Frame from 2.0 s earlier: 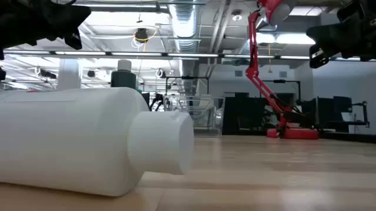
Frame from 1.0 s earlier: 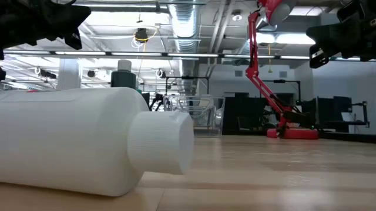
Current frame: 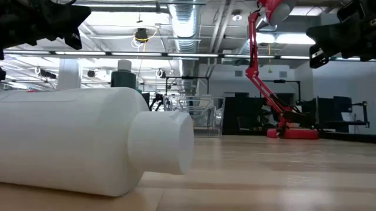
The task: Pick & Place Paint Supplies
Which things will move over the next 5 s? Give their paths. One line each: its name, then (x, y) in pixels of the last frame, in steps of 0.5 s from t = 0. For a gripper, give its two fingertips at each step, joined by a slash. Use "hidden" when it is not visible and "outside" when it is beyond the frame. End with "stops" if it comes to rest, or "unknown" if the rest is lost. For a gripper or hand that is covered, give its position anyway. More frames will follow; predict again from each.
robot's left gripper: (91, 11)/(91, 11) outside outside outside outside outside outside outside outside (132, 4)/(132, 4) (133, 12)/(133, 12)
robot's right gripper: (306, 33)/(306, 33) (306, 33)/(306, 33) (301, 25)/(301, 25) outside outside outside outside outside outside outside outside

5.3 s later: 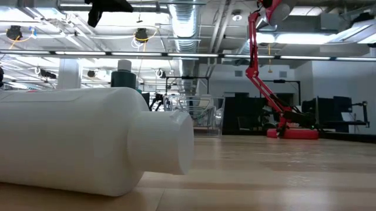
robot's left gripper: (133, 10)/(133, 10) (135, 15)/(136, 14) (121, 42)/(126, 38) (112, 54)/(120, 50) (113, 73)/(126, 70) (121, 81)/(134, 77) (119, 97)/(129, 92) (121, 87)/(131, 86) (123, 98)/(133, 96) (134, 103)/(143, 101) (136, 111)/(146, 110)
robot's right gripper: outside outside outside/(225, 3) outside/(225, 9) (219, 10)/(225, 24) (218, 7)/(223, 22) (216, 4)/(220, 19) (216, 5)/(219, 20) (214, 9)/(218, 23) (211, 14)/(215, 27) (209, 18)/(214, 32)

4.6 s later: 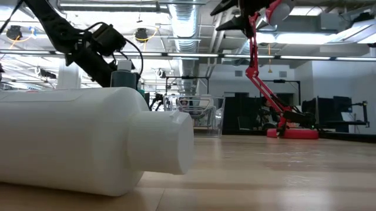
teal bottle with white cap: (136, 109) (136, 109) (136, 105) (136, 78) (141, 49) (149, 21) (151, 25) (150, 23) stops
robot's left gripper: (133, 106)/(143, 105) (135, 113)/(145, 112) (137, 110)/(144, 108) (135, 79)/(141, 74) (149, 45)/(152, 36) (158, 24)/(157, 8) (160, 29)/(159, 13) stops
robot's right gripper: (210, 16)/(215, 30) (209, 18)/(214, 32) (209, 18)/(214, 32) (208, 16)/(213, 30) outside/(205, 10) outside outside outside outside outside/(140, 0) outside

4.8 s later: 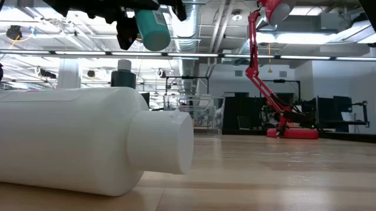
teal bottle with white cap: (152, 22) (153, 22) (154, 22) (154, 22) (154, 22) (161, 22) (169, 23) (176, 24) (183, 49) (185, 71) (191, 85)
robot's left gripper: (160, 26)/(159, 10) (161, 26)/(160, 11) (162, 26)/(162, 11) (162, 26)/(162, 11) (162, 27)/(162, 10) (160, 36)/(161, 14) (151, 36)/(154, 14) (141, 31)/(145, 10) (140, 37)/(145, 18) (134, 55)/(141, 39) (131, 61)/(140, 48)
robot's right gripper: outside outside outside outside outside outside/(144, 5) outside/(157, 4) (170, 4)/(175, 8) (178, 31)/(183, 33) (183, 51)/(187, 53) (186, 71)/(191, 73)

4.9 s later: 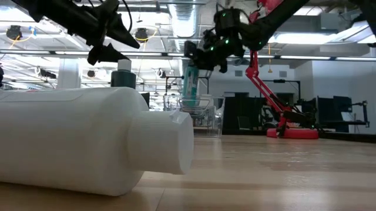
teal bottle with white cap: (190, 83) (193, 93) (196, 103) (198, 109) stops
robot's right gripper: (188, 66)/(192, 68) (187, 81)/(192, 83) (192, 91)/(197, 92) (193, 92)/(199, 94) (190, 93)/(197, 94) (189, 93)/(200, 95) (188, 93)/(200, 96) (190, 96)/(202, 99) (186, 95)/(199, 98) stops

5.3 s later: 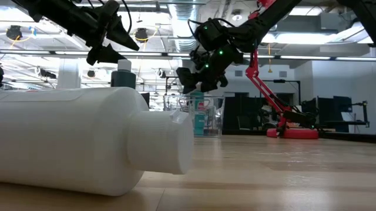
robot's left gripper: (130, 62)/(139, 49) (130, 63)/(139, 49) (130, 63)/(139, 49) (131, 62)/(139, 48) (133, 59)/(137, 39) (122, 33)/(117, 1) (92, 46)/(85, 29) (102, 58)/(101, 50) (101, 65)/(99, 57) (109, 78)/(112, 66) (119, 88)/(124, 79)
robot's right gripper: (183, 95)/(194, 96) (177, 93)/(196, 94) (184, 82)/(201, 84) (197, 85)/(214, 88) (198, 38)/(213, 49) (200, 2)/(212, 22) (199, 3)/(211, 23) (199, 9)/(212, 28) (199, 9)/(212, 28) (199, 10)/(212, 28) (201, 12)/(214, 30)

